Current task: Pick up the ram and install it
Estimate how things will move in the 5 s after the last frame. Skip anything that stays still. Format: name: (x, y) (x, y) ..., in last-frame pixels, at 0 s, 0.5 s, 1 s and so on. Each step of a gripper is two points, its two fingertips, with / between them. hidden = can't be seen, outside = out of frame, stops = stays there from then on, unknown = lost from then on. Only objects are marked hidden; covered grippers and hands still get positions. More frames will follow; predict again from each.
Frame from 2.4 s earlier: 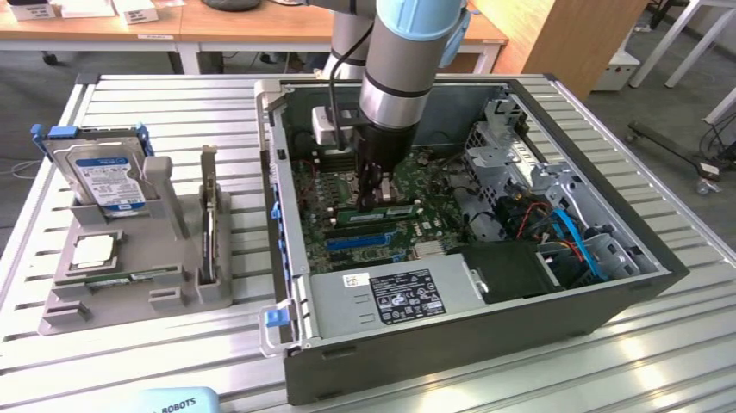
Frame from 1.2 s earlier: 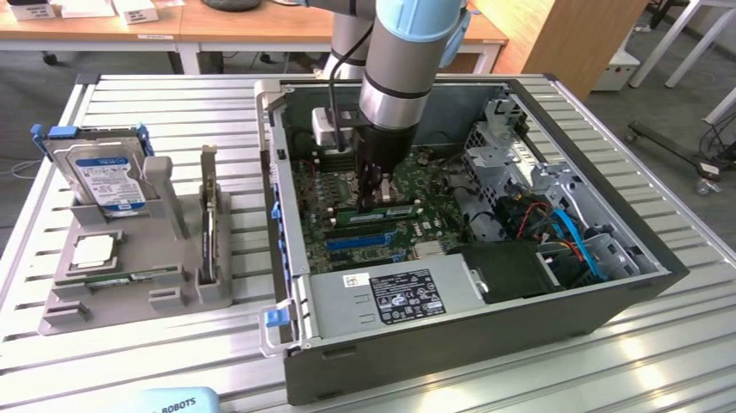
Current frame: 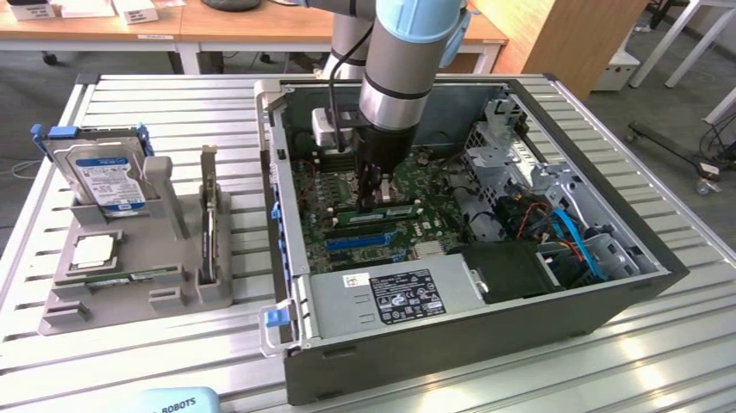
gripper: (363, 210)/(363, 211) (363, 210)/(363, 211) (363, 211)/(363, 211) (363, 211)/(363, 211) (363, 210)/(363, 210) (364, 206)/(364, 206) (365, 202)/(365, 202) (365, 198)/(365, 198) stops

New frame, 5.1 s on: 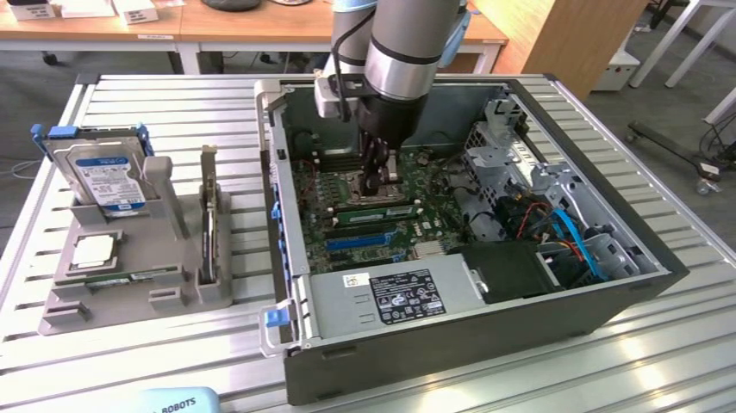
gripper: (367, 192)/(367, 192) (373, 192)/(373, 192) (382, 191)/(382, 191) (393, 190)/(393, 190) stops

